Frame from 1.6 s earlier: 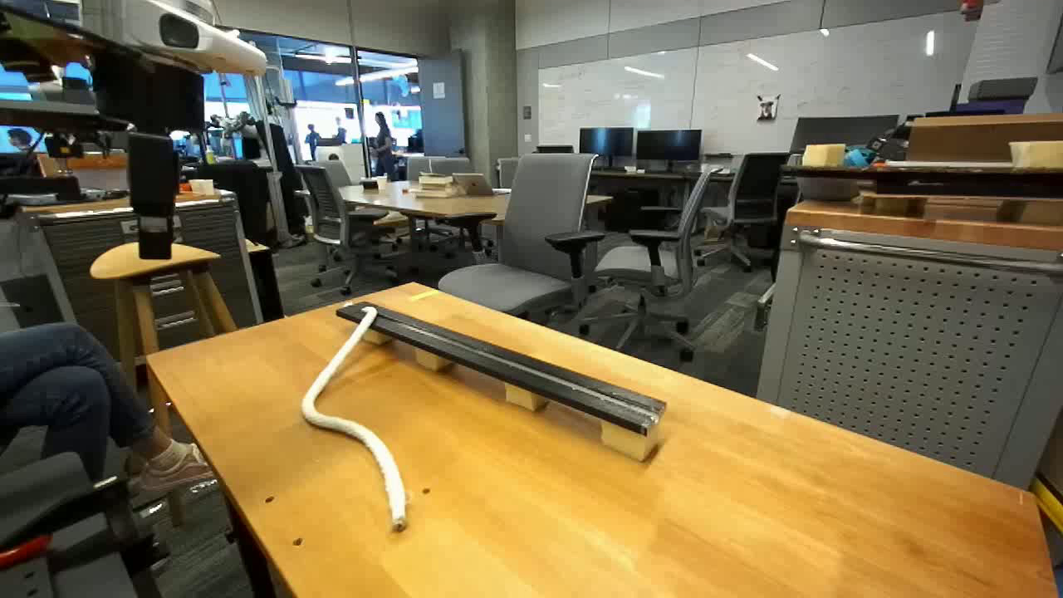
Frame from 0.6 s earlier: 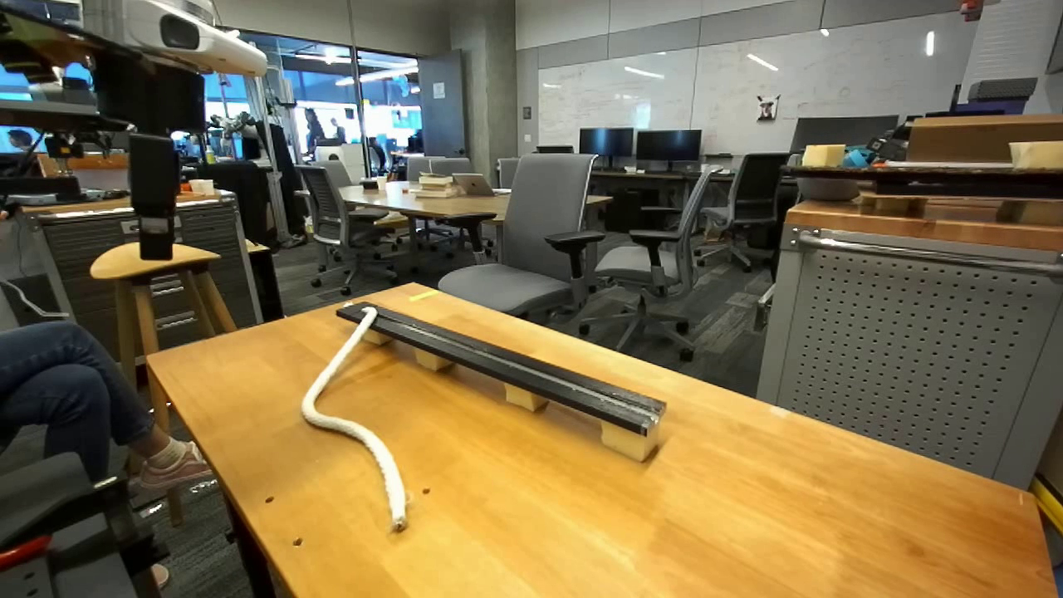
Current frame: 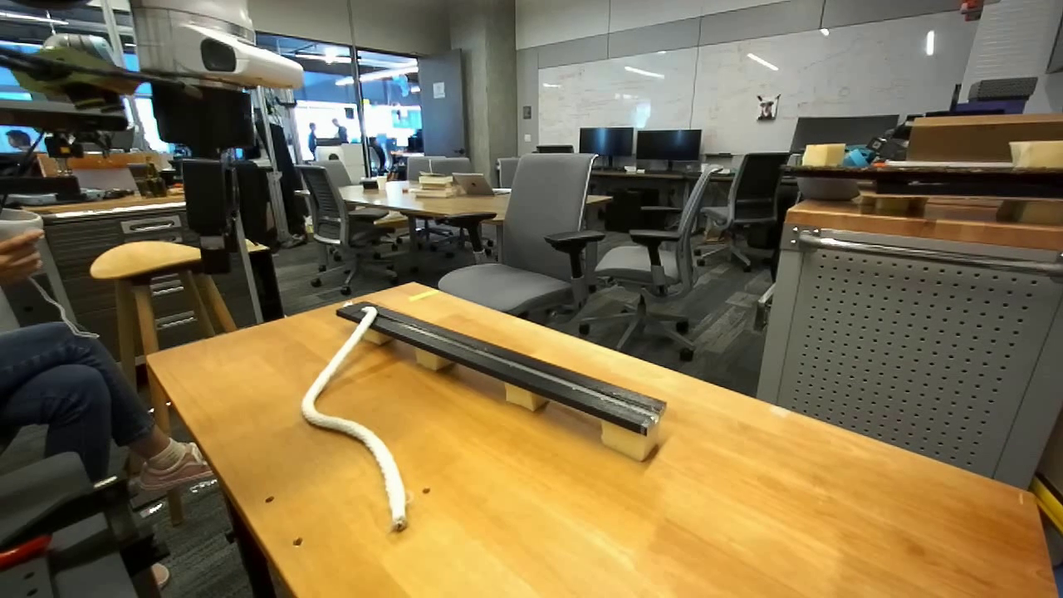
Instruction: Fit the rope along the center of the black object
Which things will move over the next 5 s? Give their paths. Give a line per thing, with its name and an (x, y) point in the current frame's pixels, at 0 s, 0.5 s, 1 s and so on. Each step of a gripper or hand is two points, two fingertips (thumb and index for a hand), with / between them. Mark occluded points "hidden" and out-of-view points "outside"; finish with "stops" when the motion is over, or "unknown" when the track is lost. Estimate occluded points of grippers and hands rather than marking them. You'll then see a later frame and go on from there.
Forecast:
human hand: (37, 233)/(43, 238) (41, 256)/(50, 260) (46, 279)/(57, 283) (51, 302)/(64, 306) (63, 327)/(81, 329) (53, 343)/(72, 347) (43, 359)/(63, 365) (28, 368)/(51, 376) (13, 380)/(46, 400) (18, 387)/(50, 407) (25, 392)/(56, 410)
gripper: (219, 273)/(227, 255) (276, 297)/(297, 271) (306, 328)/(337, 296) (326, 362)/(367, 328) (360, 390)/(404, 351) (389, 422)/(435, 379) (383, 459)/(438, 414) (366, 470)/(431, 429) (356, 477)/(425, 439) (349, 500)/(422, 464) (358, 515)/(432, 479)

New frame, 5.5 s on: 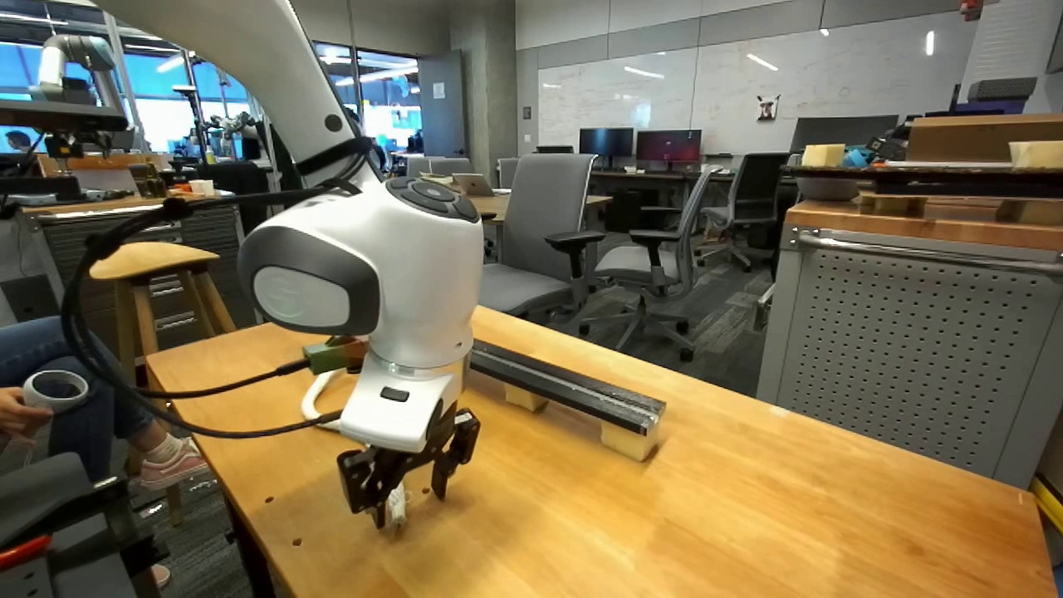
white rope: (345, 422) (343, 419) (329, 401) (341, 385) (372, 372) (402, 360) (424, 329) (444, 293) (466, 280) (483, 283) (497, 280)
human hand: (23, 392)/(53, 412) (20, 377)/(56, 390) (28, 351)/(61, 358) (50, 323)/(78, 325) (79, 293)/(102, 293) (107, 263)/(126, 261) (131, 250)/(152, 246) (155, 240)/(178, 237) (178, 250)/(198, 248) (190, 257)/(210, 254) (193, 273)/(213, 269)
gripper: (378, 521)/(435, 493) (411, 504)/(425, 496) (406, 452)/(413, 448) (405, 426)/(410, 422) (443, 387)/(447, 382) (463, 339)/(467, 334) (485, 268)/(488, 264) (506, 210)/(508, 206) (539, 193)/(540, 190) (569, 206)/(570, 203) (602, 215)/(603, 212)

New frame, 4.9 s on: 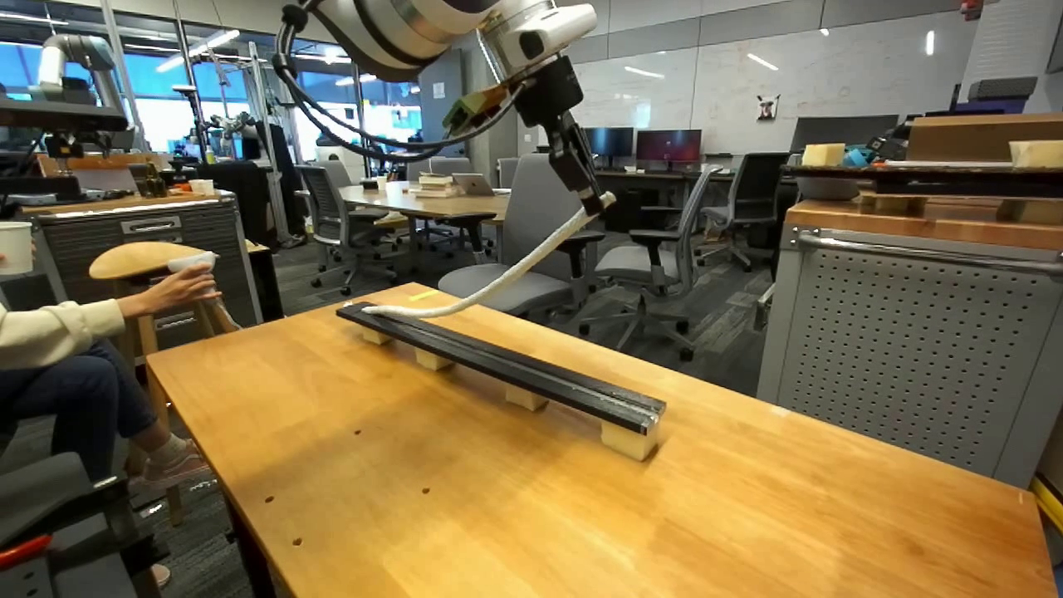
white rope: (497, 277) (497, 301) (497, 322) (499, 329) (502, 337) (506, 340) (512, 338) (512, 347) (512, 352) stops
human hand: (193, 271)/(213, 267) (193, 285)/(213, 283) (193, 299)/(213, 297) (195, 310)/(215, 308) (198, 321)/(218, 320) (200, 330)/(220, 329) (202, 336)/(222, 334) (199, 342)/(221, 341) (195, 346)/(218, 344) (192, 350)/(216, 348) (188, 351)/(214, 349)
gripper: (599, 212)/(600, 210) (612, 245)/(612, 242) (611, 278)/(612, 275) (616, 300)/(617, 297) (619, 325)/(619, 322) (627, 341)/(628, 338) (636, 345)/(637, 342) (635, 363)/(636, 360) (636, 380)/(637, 376) (636, 392)/(638, 388) (639, 393)/(642, 386)

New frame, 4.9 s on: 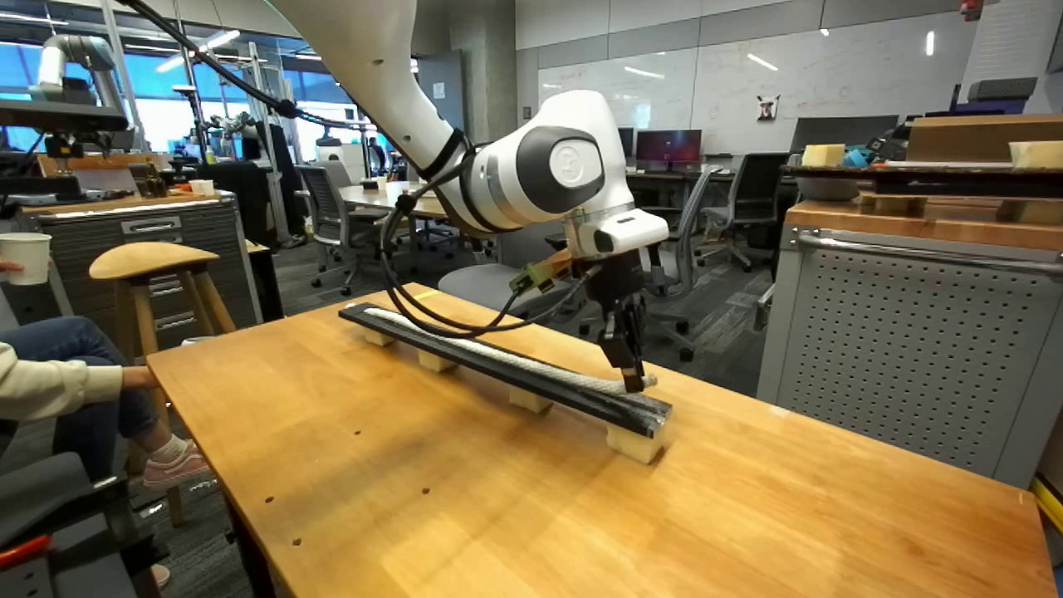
human hand: (189, 352)/(214, 350) (186, 348)/(213, 346) (183, 302)/(203, 299) (153, 254)/(175, 249) (125, 222)/(147, 217) (107, 216)/(130, 213) (103, 219)/(126, 217) (96, 219)/(119, 216) (85, 218)/(107, 215) stops
gripper: (638, 392)/(640, 388) (645, 400)/(650, 389) (642, 385)/(651, 360) (603, 300)/(606, 280) (511, 252)/(508, 242) (435, 247)/(427, 242) (391, 265)/(379, 260) (380, 280)/(364, 271) (373, 283)/(355, 274) (373, 286)/(355, 278) (385, 289)/(377, 286)

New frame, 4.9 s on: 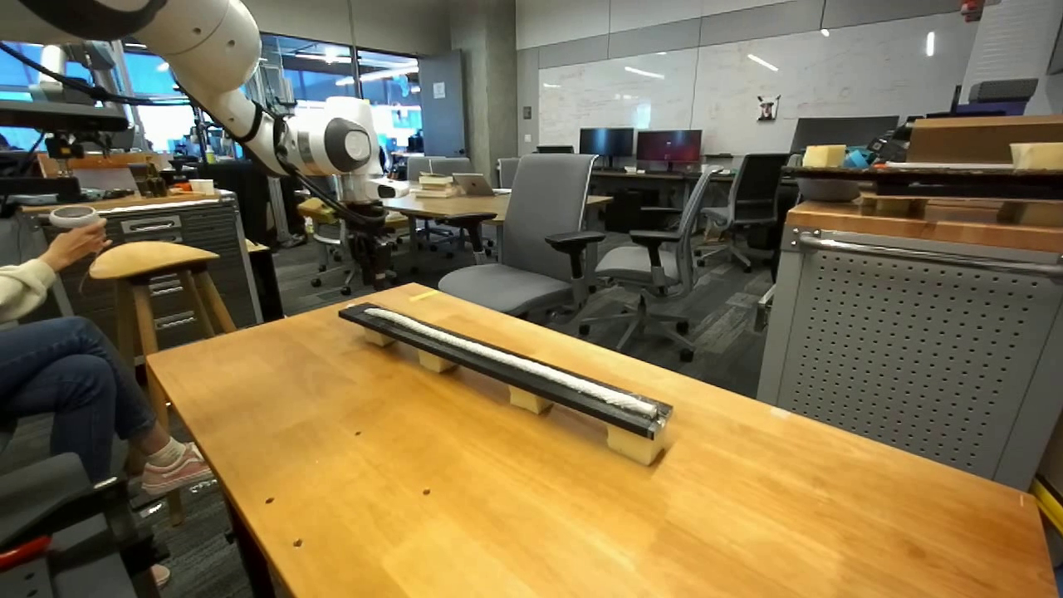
human hand: (86, 226)/(106, 223) (75, 220)/(95, 216) (61, 226)/(81, 223) (63, 232)/(83, 229) (72, 253)/(92, 250) (76, 264)/(96, 262) (73, 256)/(93, 253) (76, 256)/(97, 253) (78, 255)/(99, 252) (74, 244)/(94, 243) (73, 242)/(94, 239)
gripper: (382, 288)/(372, 284) (386, 289)/(386, 289) (386, 292)/(386, 292) (381, 302)/(381, 302) (382, 313)/(382, 313) (386, 317)/(386, 317) (387, 317)/(387, 317) (391, 316)/(391, 316) (406, 318)/(406, 318) (411, 317)/(411, 317) (406, 301)/(406, 301)

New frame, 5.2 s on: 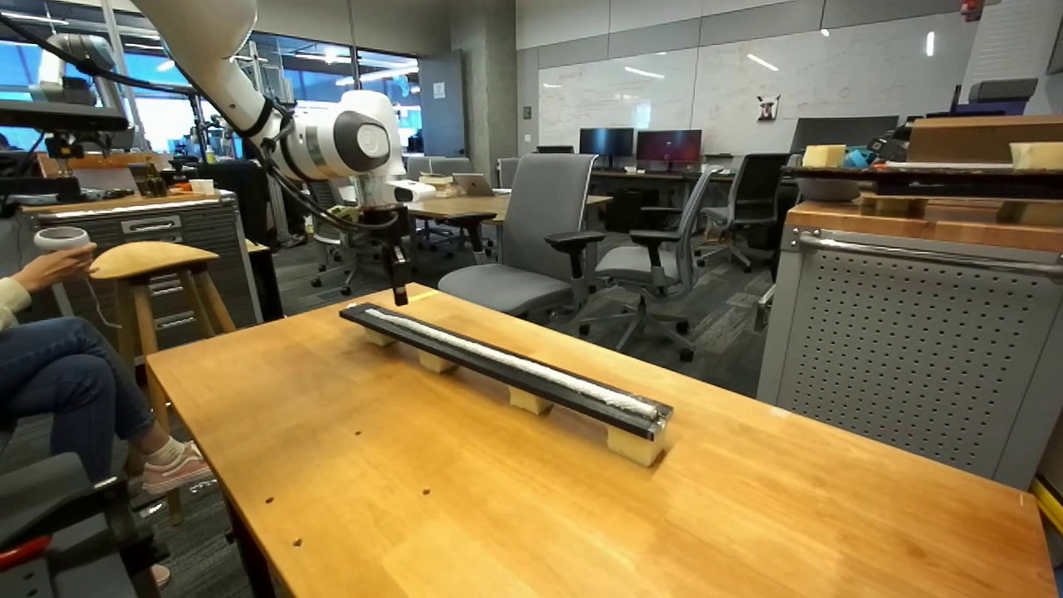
human hand: (76, 248)/(96, 244) (75, 246)/(96, 243) (72, 245)/(94, 241) (76, 247)/(97, 243) (80, 248)/(100, 245) (83, 246)/(103, 243) (86, 243)/(106, 239) (89, 243)/(109, 239) (75, 231)/(94, 227) (71, 228)/(90, 223) (80, 239)/(101, 236)
gripper: (404, 303)/(404, 303) (400, 314)/(400, 314) (394, 311)/(394, 311) (393, 313)/(393, 313) (393, 314)/(392, 314) (391, 314)/(391, 314) (387, 313)/(387, 313) (384, 312)/(384, 312) (391, 315)/(391, 315) (385, 306)/(385, 306) (380, 307)/(380, 307)

